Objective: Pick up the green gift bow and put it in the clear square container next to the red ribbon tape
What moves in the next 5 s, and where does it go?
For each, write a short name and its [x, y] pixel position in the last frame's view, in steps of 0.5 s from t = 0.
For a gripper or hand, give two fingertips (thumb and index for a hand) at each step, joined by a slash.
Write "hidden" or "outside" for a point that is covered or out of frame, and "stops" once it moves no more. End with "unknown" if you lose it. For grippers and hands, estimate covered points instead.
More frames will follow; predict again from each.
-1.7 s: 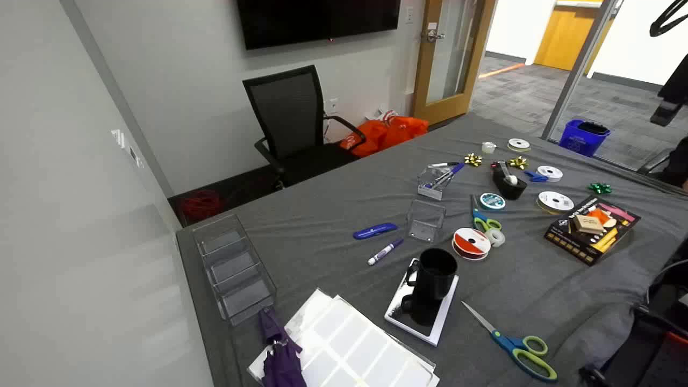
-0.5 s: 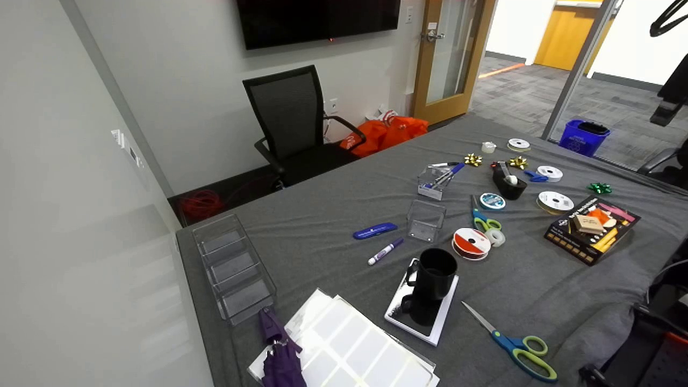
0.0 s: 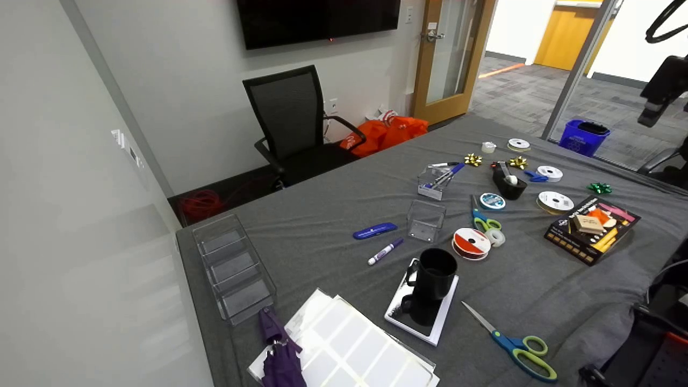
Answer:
human hand: outside outside outside outside [667, 139]/[668, 155] [654, 145]/[655, 160] [651, 144]/[652, 158] [668, 134]/[670, 147] [682, 125]/[683, 138] outside outside
gripper: [687, 109]/[647, 120] [670, 118]/[626, 118] [665, 122]/[621, 120] [655, 125]/[613, 123] [625, 138]/[584, 136] [604, 150]/[565, 149] [583, 139]/[548, 142] [578, 134]/[544, 138] [578, 134]/[544, 138] [595, 147]/[561, 147] [618, 153]/[583, 154]

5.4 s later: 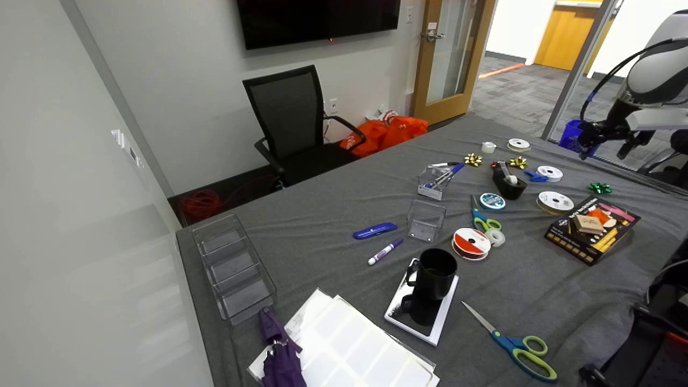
gripper: [619, 155]/[585, 157] [629, 162]/[595, 163] [626, 169]/[593, 169] [620, 174]/[588, 174] [625, 170]/[593, 172] [626, 167]/[594, 171] [618, 171]/[587, 173] [618, 182]/[589, 183] [611, 189]/[594, 190] [602, 191]/[601, 191] [602, 183]/[602, 183]

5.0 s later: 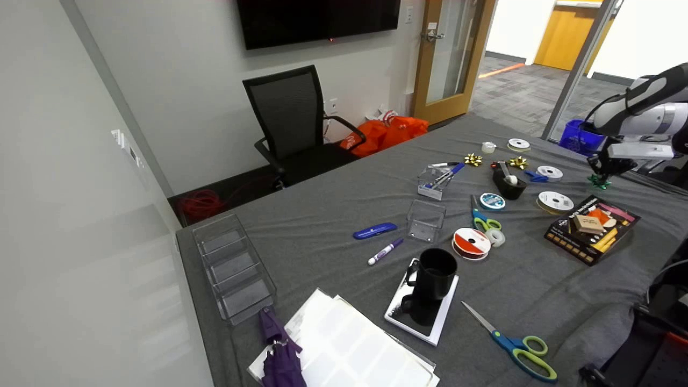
green gift bow: [599, 182] [588, 168] [574, 166] [568, 164] [550, 161] [535, 167] [525, 171] [517, 175] [508, 178] [485, 179] [464, 184]
human hand: outside outside outside outside outside outside outside outside [687, 116]/[686, 128] [683, 115]/[683, 128] [670, 115]/[672, 128]
gripper: [602, 183]/[602, 183] [591, 168]/[591, 168] [576, 167]/[576, 167] [570, 165]/[570, 165] [551, 162]/[551, 162] [537, 171]/[537, 171] [535, 168]/[535, 168] [537, 169]/[537, 169] [517, 176]/[517, 176] [488, 181]/[488, 181] [468, 185]/[468, 185]

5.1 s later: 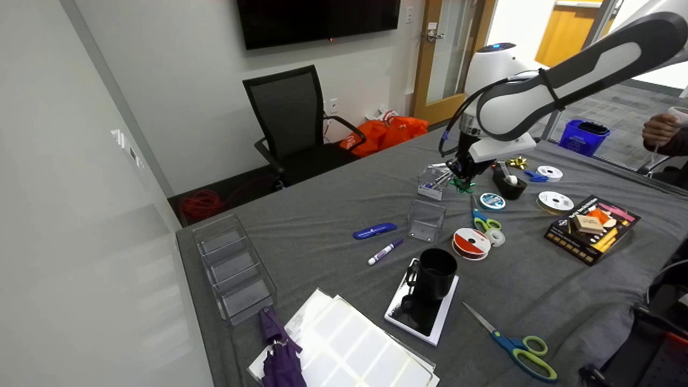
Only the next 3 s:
green gift bow: [461, 185] [455, 185] [448, 188] [440, 199] [432, 210] [426, 221] [423, 230]
human hand: [669, 115]/[671, 128] [678, 121]/[679, 132] [686, 127]/[686, 137] [683, 133]/[682, 146] [681, 139]/[682, 153] [683, 141]/[683, 155] [686, 138]/[686, 149]
gripper: [465, 186]/[465, 186] [453, 187]/[453, 187] [452, 188]/[452, 188] [442, 200]/[442, 200] [432, 211]/[432, 211] [428, 219]/[427, 220] [435, 214]/[419, 219]

